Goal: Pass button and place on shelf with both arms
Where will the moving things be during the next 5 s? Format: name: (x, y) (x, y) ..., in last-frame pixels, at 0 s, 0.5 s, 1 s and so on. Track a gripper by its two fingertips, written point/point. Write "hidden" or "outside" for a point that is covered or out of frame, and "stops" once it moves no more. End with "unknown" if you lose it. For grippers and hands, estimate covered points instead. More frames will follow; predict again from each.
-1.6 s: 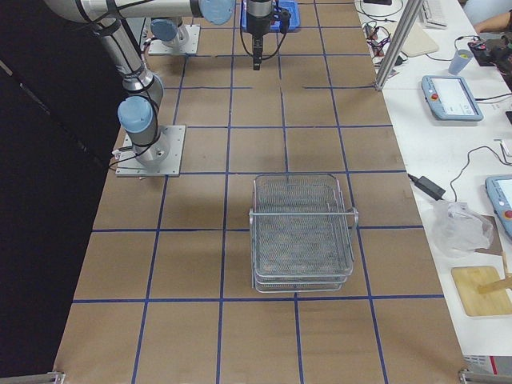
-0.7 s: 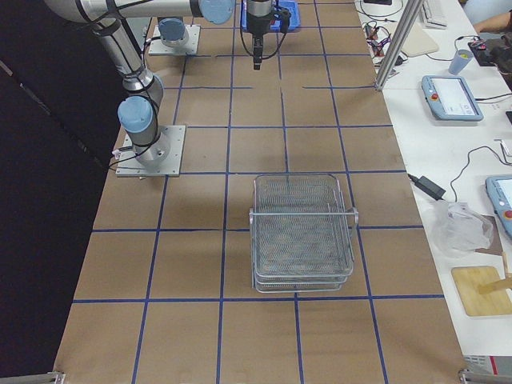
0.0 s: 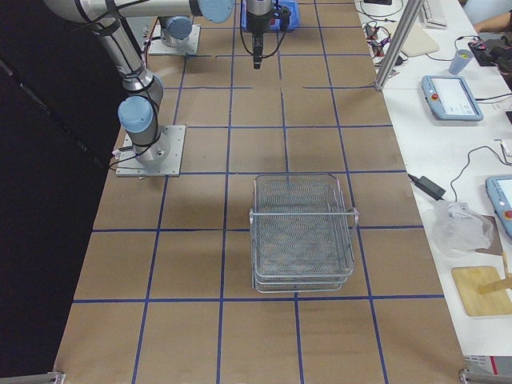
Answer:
red push button: (272, 22) (272, 22) (272, 22) (272, 22) (273, 20) (276, 17) (284, 15) (290, 15) hidden hidden hidden
robot's left gripper: outside outside/(273, 0) (281, 5)/(267, 6) (278, 13)/(263, 14) (277, 17)/(263, 18) (275, 17)/(268, 18) (287, 13)/(280, 13) (292, 22)/(284, 21) (286, 33)/(277, 32) (276, 40)/(267, 37) (274, 41)/(264, 38)
robot's right gripper: (257, 53)/(256, 69) (256, 51)/(257, 68) (252, 48)/(260, 64) (244, 43)/(261, 57) (245, 54)/(267, 61) (246, 56)/(268, 60) (246, 52)/(268, 56) (250, 53)/(272, 57) (256, 55)/(278, 59) (261, 52)/(284, 56) (260, 45)/(282, 52)

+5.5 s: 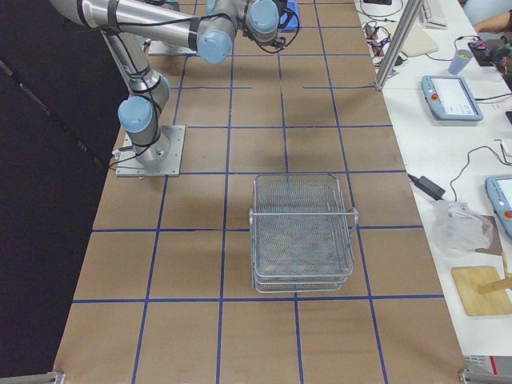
robot's right gripper: (254, 39)/(276, 48) (254, 34)/(276, 41) (254, 33)/(276, 41) (253, 29)/(275, 38) (253, 29)/(275, 37) (254, 31)/(276, 38) (254, 29)/(276, 36) (257, 30)/(273, 35) (261, 31)/(270, 34) stops

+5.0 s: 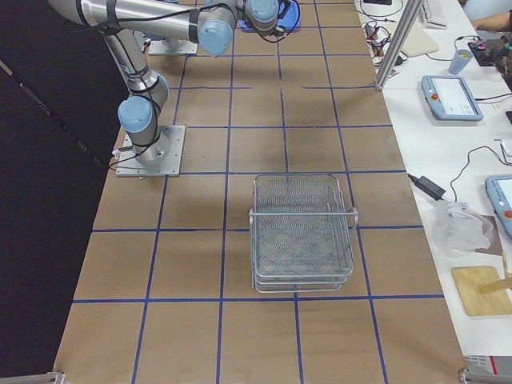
red push button: hidden hidden hidden hidden hidden (302, 162) (304, 175) (301, 178) (299, 182) stops
robot's left gripper: (271, 31)/(262, 29) (272, 31)/(262, 28) (280, 24)/(258, 21) (284, 17)/(264, 16) (287, 7)/(269, 9) outside/(274, 2) outside outside stops
robot's right gripper: (261, 32)/(271, 35) (261, 32)/(270, 35) (262, 34)/(271, 37) (278, 60)/(287, 64) (292, 125)/(300, 132) (300, 168)/(306, 177) (302, 175)/(304, 185) (296, 178)/(297, 189) (290, 172)/(291, 194) (280, 143)/(280, 166) (279, 86)/(277, 104)

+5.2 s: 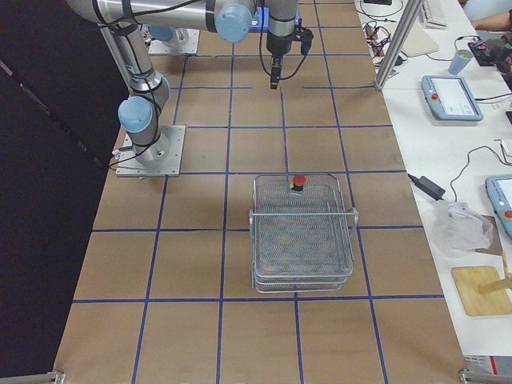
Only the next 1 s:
robot's right gripper: (274, 70)/(272, 87) (254, 49)/(251, 65) (248, 50)/(247, 65)

